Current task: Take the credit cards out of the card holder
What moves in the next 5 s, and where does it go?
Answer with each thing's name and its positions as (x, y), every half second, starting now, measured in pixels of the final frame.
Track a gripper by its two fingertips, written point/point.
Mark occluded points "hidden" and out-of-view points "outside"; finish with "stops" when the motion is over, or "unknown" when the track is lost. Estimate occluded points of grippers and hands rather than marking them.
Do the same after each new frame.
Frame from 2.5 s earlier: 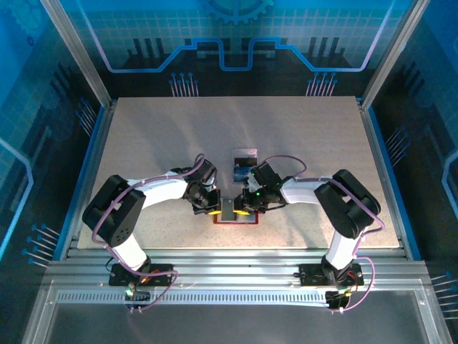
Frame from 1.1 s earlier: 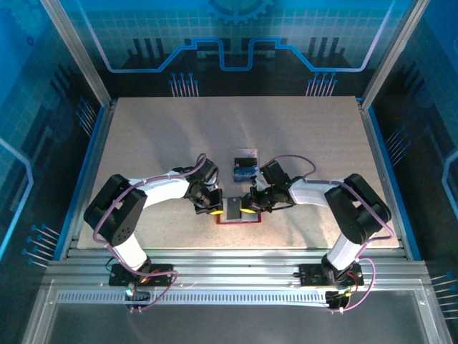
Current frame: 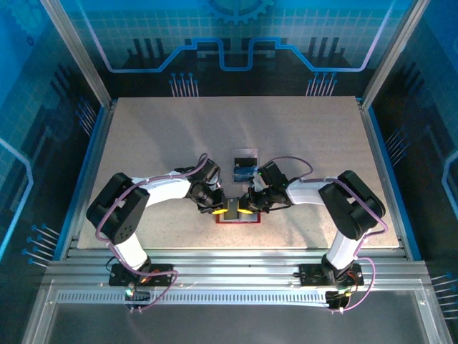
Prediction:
black credit card: (231, 209) (233, 208) (238, 207) (244, 200) (248, 183) (252, 166) (249, 162) (247, 161) stops
robot's left gripper: (223, 211)/(226, 210) (222, 211)/(226, 210) (221, 211)/(226, 210) (220, 210)/(226, 208) (215, 198)/(222, 196) (205, 200)/(212, 198) (203, 199)/(210, 196) (203, 199)/(210, 196) (203, 199)/(210, 196) (203, 199)/(210, 196) (207, 199)/(214, 196)
robot's right gripper: (238, 209)/(239, 210) (239, 209)/(240, 210) (244, 207)/(244, 207) (251, 200)/(251, 200) (257, 181)/(257, 181) (257, 165)/(257, 165) (254, 156)/(255, 156) (252, 157)/(252, 157) (250, 161)/(250, 161) (251, 161)/(251, 157) (249, 157)/(251, 152)

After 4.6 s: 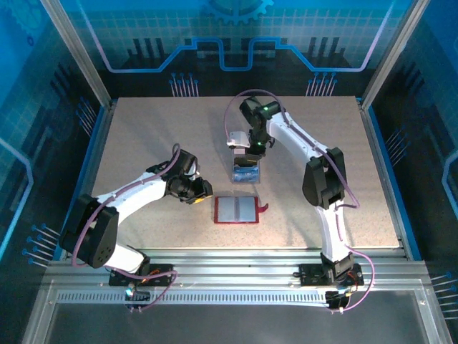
robot's left gripper: (204, 198)/(211, 195) (208, 199)/(214, 197) (215, 201)/(218, 200) (215, 210)/(215, 210) (215, 212)/(215, 212) (215, 212)/(215, 212) (215, 210)/(215, 210) (219, 209)/(221, 209) stops
robot's right gripper: (250, 158)/(251, 154) (249, 161)/(251, 157) (245, 182)/(246, 182) (227, 206)/(229, 206) (226, 210)/(229, 210) (229, 211)/(233, 212) stops

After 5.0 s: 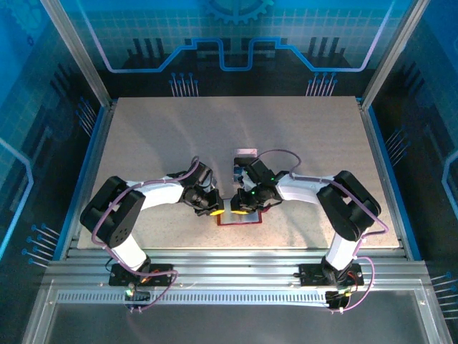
robot's left gripper: (222, 212)/(223, 211) (222, 211)/(223, 211) (221, 211)/(223, 211) (220, 210)/(225, 208) (224, 211)/(230, 208) (228, 209)/(232, 207) (229, 208)/(235, 205) (243, 198)/(251, 195) (250, 210)/(259, 207) (248, 209)/(257, 206) (230, 207)/(238, 203)
robot's right gripper: (232, 210)/(235, 211) (232, 212)/(236, 213) (237, 211)/(241, 212) (237, 211)/(241, 212) (238, 211)/(241, 212) (238, 211)/(241, 212) (241, 206)/(245, 207) (259, 194)/(263, 196) (267, 192)/(271, 194) (263, 196)/(266, 198) (245, 203)/(249, 204)

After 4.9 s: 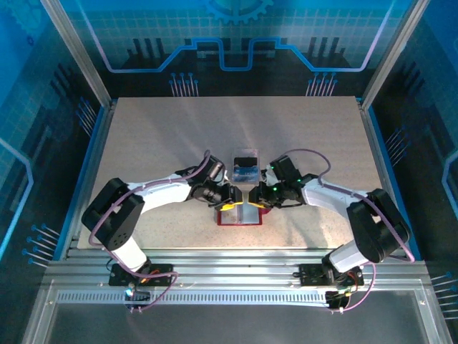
robot's left gripper: (233, 206)/(242, 202) (226, 210)/(229, 209) (226, 211)/(227, 211) stops
robot's right gripper: (249, 201)/(252, 203) (235, 208)/(238, 209) (233, 208)/(236, 209) (233, 210)/(236, 211) (235, 209)/(239, 210) (233, 206)/(237, 207) (233, 209)/(237, 210) stops

